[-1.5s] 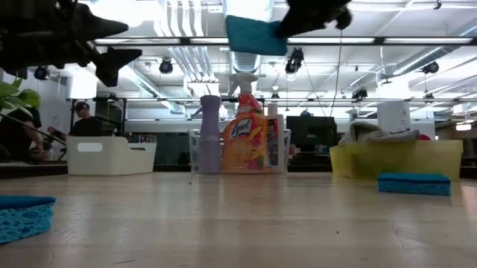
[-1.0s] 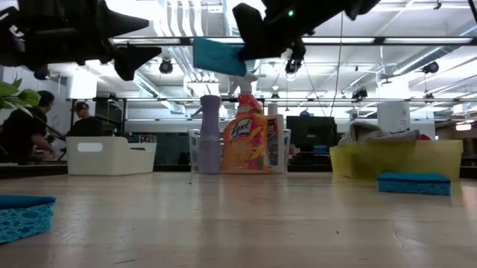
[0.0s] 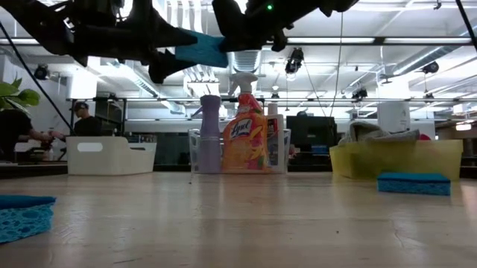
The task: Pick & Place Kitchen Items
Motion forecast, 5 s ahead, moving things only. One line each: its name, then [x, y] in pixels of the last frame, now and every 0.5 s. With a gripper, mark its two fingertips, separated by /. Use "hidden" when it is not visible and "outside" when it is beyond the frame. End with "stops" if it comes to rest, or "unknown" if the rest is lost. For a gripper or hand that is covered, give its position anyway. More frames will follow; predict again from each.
blue sponge: [201, 48] [188, 46] [174, 44] [151, 71] [132, 101] [123, 133] [125, 138] [129, 142] hidden hidden hidden
robot's left gripper: [198, 60]/[197, 41] [196, 57]/[196, 56] [178, 56]/[178, 56] [150, 87]/[150, 86] [122, 113]/[122, 113] [110, 139]/[112, 140] [109, 138]/[114, 140] [114, 118]/[130, 121] [171, 73]/[170, 58] [171, 70]/[162, 54] [170, 68]/[159, 52]
robot's right gripper: [222, 49]/[222, 49] [210, 38]/[210, 38] [197, 26]/[208, 36] outside/[224, 9] [240, 2]/[240, 23] outside/[240, 21] outside/[240, 20] [241, 2]/[240, 23] [239, 30]/[240, 43] [281, 129]/[276, 128] [393, 164]/[375, 157]

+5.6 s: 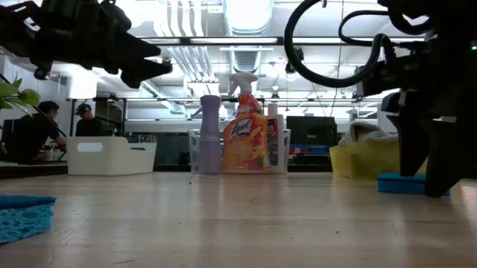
blue sponge: [414, 184] [382, 168] [329, 131] [217, 40] [197, 57] [195, 53] [193, 57] [192, 64] [192, 67] [197, 54] [203, 52]
robot's left gripper: [170, 69]/[160, 53] [170, 70]/[160, 54] [170, 70]/[160, 55] [165, 53]/[141, 35] [166, 56]/[142, 39] [191, 80]/[173, 66] [195, 81]/[185, 74] [189, 78]/[188, 78] [186, 85]/[185, 84] [190, 73]/[190, 73] [195, 68]/[195, 68]
robot's right gripper: [429, 206]/[407, 186] [416, 190]/[415, 189] [327, 101]/[327, 101] [225, 4]/[225, 4] [206, 35]/[207, 35] [205, 32]/[205, 32] [205, 32]/[205, 32] [192, 42]/[192, 42] [186, 24]/[190, 35] outside/[226, 1] [260, 4]/[253, 29]

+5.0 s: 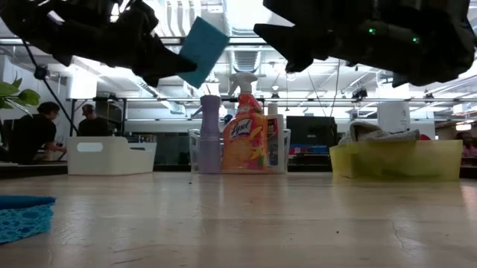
blue sponge: [203, 52] [165, 71] [139, 105] [125, 130] [135, 147] [135, 147] [135, 147] [135, 147] [135, 147] hidden hidden
robot's left gripper: [195, 68]/[195, 68] [159, 81]/[159, 81] [125, 118]/[126, 118] [118, 136]/[123, 136] [121, 125]/[137, 122] [162, 91]/[161, 75] [154, 52]/[132, 26] [177, 48]/[161, 30] [168, 36]/[158, 20] [165, 36]/[159, 22] [164, 40]/[159, 26]
robot's right gripper: [260, 4]/[253, 29] [271, 13]/[259, 38] [272, 10]/[259, 36] [272, 10]/[259, 37] [272, 11]/[259, 38] [271, 20]/[258, 44] [265, 29]/[254, 52] [233, 15]/[217, 46] [155, 53]/[147, 82] outside outside

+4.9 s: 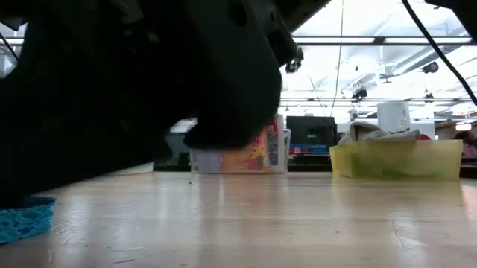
blue sponge: [18, 218] [18, 220] [22, 141] hidden hidden [177, 2] [174, 8] [173, 11] [170, 15] [163, 21] [158, 41]
robot's left gripper: [164, 40]/[159, 26] [165, 39]/[159, 26] [165, 39]/[159, 26] [165, 36]/[155, 21] [162, 29]/[145, 12] [153, 16]/outside [165, 6]/outside outside outside outside [157, 30]/[157, 29]
robot's right gripper: outside outside outside outside outside outside outside outside outside outside/[182, 14] outside/[234, 15]

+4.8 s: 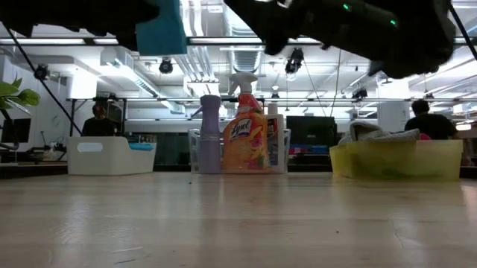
blue sponge: [160, 23] [153, 78] [130, 107] [116, 129] [110, 140] [101, 147] stops
robot's left gripper: [159, 15]/[158, 15] [153, 78]/[153, 78] [127, 114]/[127, 114] [115, 123]/[123, 122] [128, 105]/[140, 101] [152, 74]/[149, 58] [93, 3]/outside outside outside outside outside
robot's right gripper: outside outside/[241, 17] outside/[240, 20] outside/[240, 22] outside/[240, 24] outside/[239, 27] outside/[238, 25] outside/[234, 27] outside/[234, 29] outside/[234, 29] [242, 2]/[233, 33]

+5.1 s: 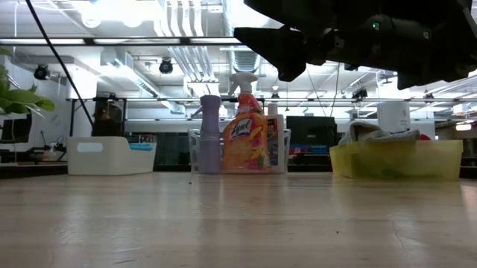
robot's right gripper: [242, 2]/[233, 33] [242, 2]/[234, 33] outside/[181, 29] outside/[173, 33] [172, 2]/[174, 36] [172, 6]/[175, 38] [172, 9]/[175, 40] [172, 10]/[175, 41] [172, 12]/[176, 42] [172, 12]/[176, 42] [172, 18]/[176, 45]

